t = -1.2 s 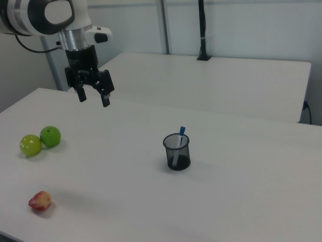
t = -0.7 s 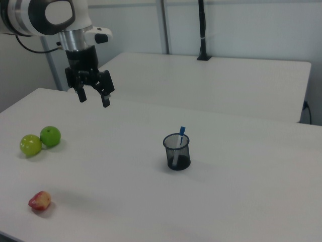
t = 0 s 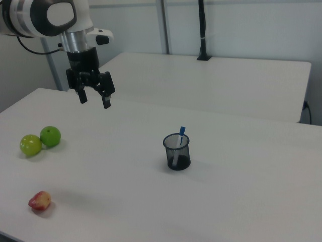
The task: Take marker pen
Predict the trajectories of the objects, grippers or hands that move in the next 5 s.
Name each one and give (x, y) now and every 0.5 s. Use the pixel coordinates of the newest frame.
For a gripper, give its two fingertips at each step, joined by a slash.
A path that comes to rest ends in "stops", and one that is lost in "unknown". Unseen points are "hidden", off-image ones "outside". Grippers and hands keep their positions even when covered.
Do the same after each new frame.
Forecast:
blue and white marker pen: (179, 146) (179, 146) (179, 146) (179, 146) (179, 146) (179, 146) (179, 146) (179, 146) (179, 146) (180, 145) (176, 137)
gripper: (108, 107)/(86, 103) (108, 107)/(87, 103) (115, 108)/(93, 104) (149, 115)/(125, 111) (174, 113)/(151, 111) (189, 120)/(168, 117) (195, 131)/(177, 126) (193, 134)/(182, 131) (189, 133)/(184, 132) (189, 132)/(185, 131) (189, 126)/(185, 125)

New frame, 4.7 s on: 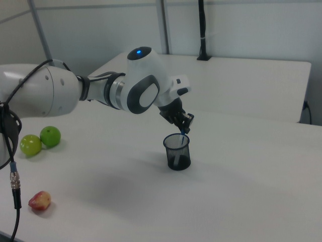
blue and white marker pen: (180, 145) (173, 132) (167, 119) (160, 107) (131, 124) (102, 142) (99, 152) (92, 154) (85, 155) (74, 152) (63, 149)
gripper: (189, 132)/(185, 131) (189, 119)/(185, 118) (184, 91)/(180, 90) (169, 89)/(165, 89) (129, 105)/(125, 104) (113, 128)/(109, 127) (110, 139)/(106, 138) (109, 142)/(105, 141) (116, 141)/(98, 136) (118, 130)/(100, 127) (121, 112)/(101, 109)

